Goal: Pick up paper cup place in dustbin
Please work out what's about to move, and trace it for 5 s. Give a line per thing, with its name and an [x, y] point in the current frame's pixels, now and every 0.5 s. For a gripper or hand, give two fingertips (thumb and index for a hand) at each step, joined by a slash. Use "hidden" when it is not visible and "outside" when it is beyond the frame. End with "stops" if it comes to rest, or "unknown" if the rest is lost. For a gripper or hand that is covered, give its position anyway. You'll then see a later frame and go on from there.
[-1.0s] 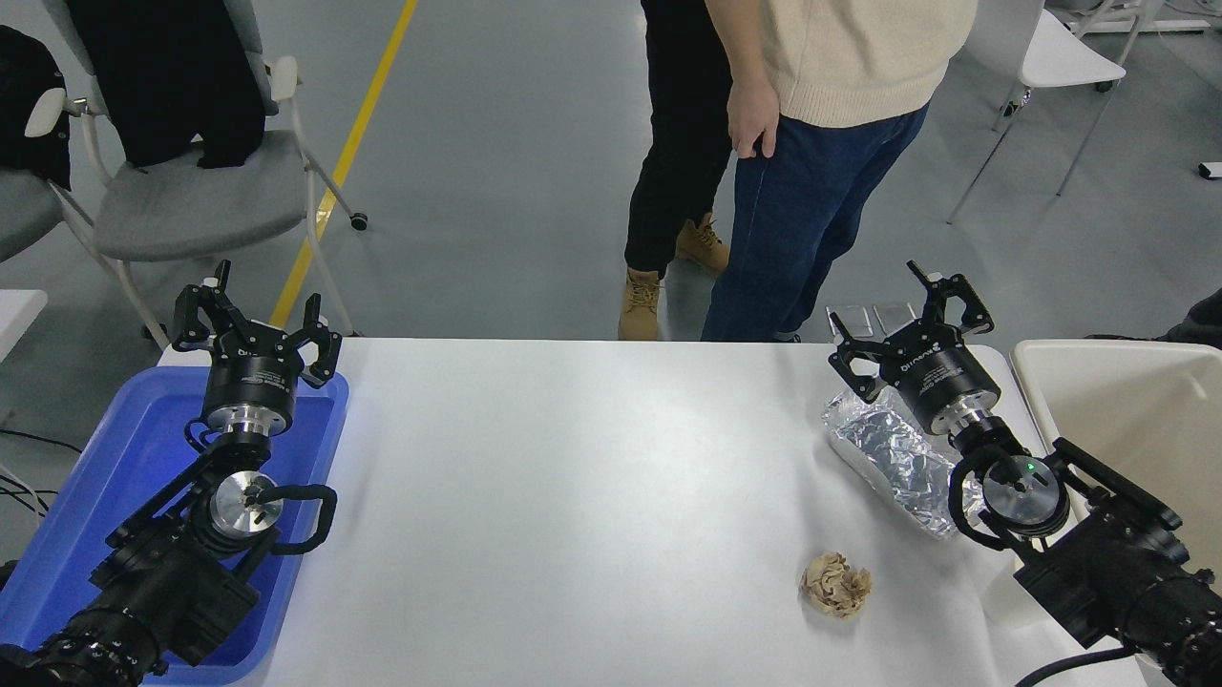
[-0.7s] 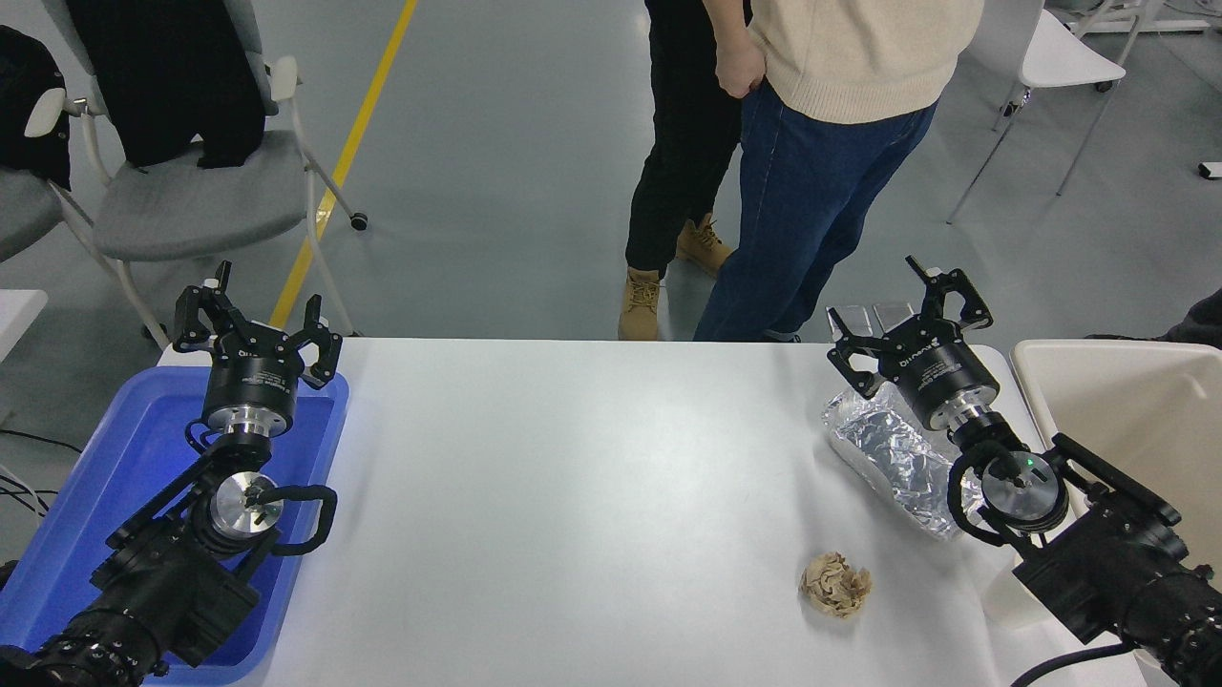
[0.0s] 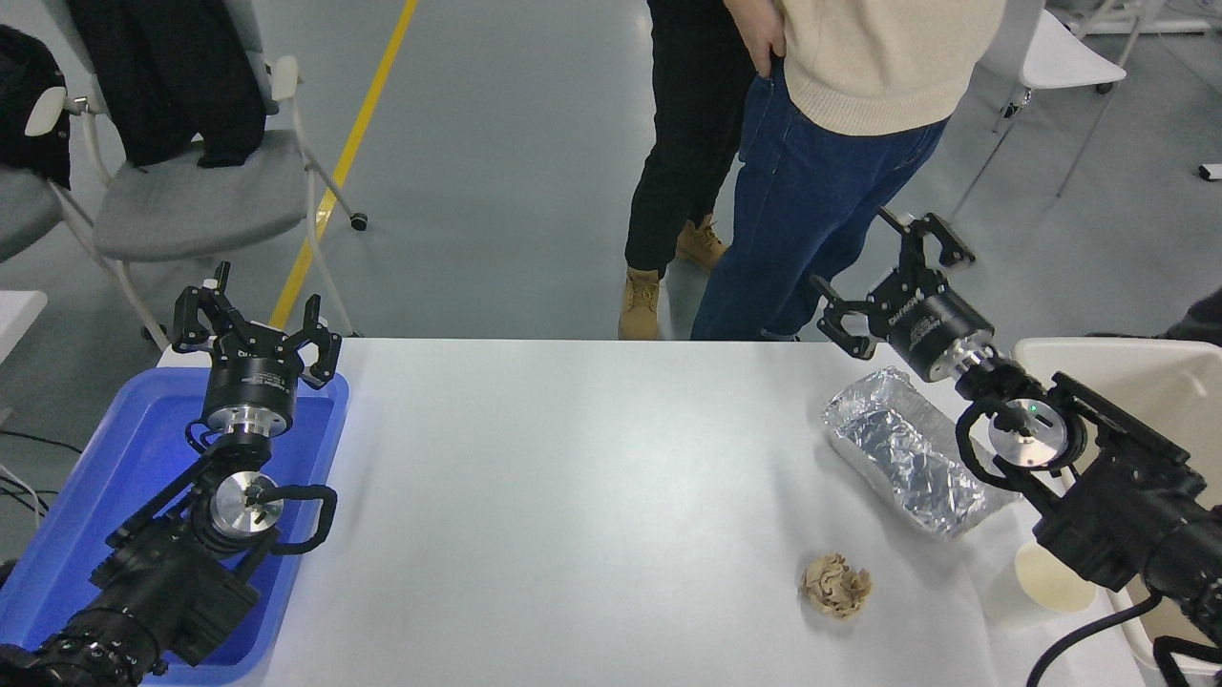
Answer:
white paper cup: [1039, 582] [1039, 582] [1039, 582] [1039, 582] [1039, 582] [1039, 582] [1039, 582] [1039, 582] [1039, 582] [1041, 582] [1058, 557]
bystander's hand: [781, 55]/[766, 76] [785, 106]/[781, 133] [798, 114]/[796, 143] [799, 115]/[797, 144] [800, 116]/[798, 146] [802, 118]/[800, 148] [803, 118]/[799, 148] [800, 116]/[792, 145] [796, 115]/[791, 143] [792, 113]/[789, 141] [803, 107]/[801, 135]
robot's right gripper: [872, 212]/[814, 276] [784, 182]/[800, 256] [775, 330]/[845, 342] [890, 413]/[978, 393] [941, 397]/[1045, 381] [1067, 442]/[1173, 428] [1081, 519]/[1173, 509] [1073, 573]/[1157, 562] [1068, 587]/[1126, 577] [1082, 581]/[1082, 581] [1086, 558]/[1086, 558]

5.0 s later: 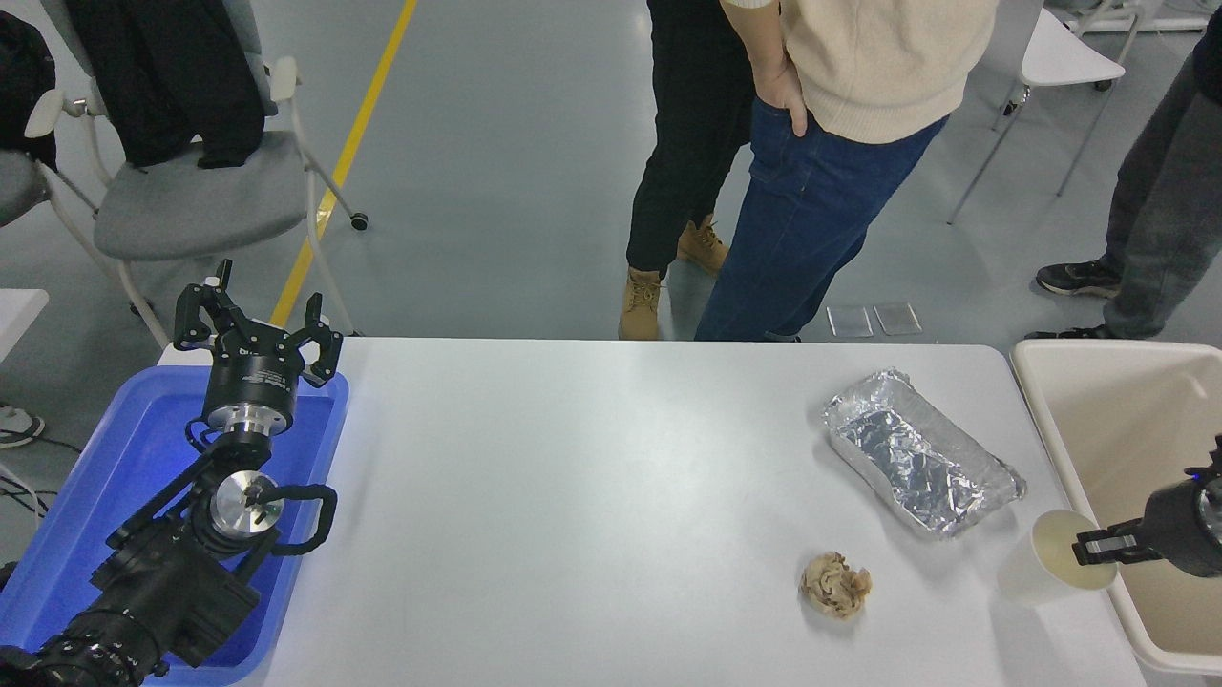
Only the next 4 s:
white paper cup: [1056, 559] [1139, 474] [1168, 440] hidden hidden [1185, 472] [1109, 532] hidden hidden
bystander's hand: [802, 107]/[800, 135] [834, 92]/[828, 122] [859, 90]/[857, 118] [873, 102]/[873, 132] [857, 100]/[858, 131] [835, 87]/[836, 118] [790, 57]/[790, 86] outside outside
robot's right gripper: [1086, 560]/[1086, 560] [1161, 472]/[1161, 472] outside outside outside outside [1146, 478]/outside [1116, 445]/[1205, 471] [1033, 400]/[1119, 405]

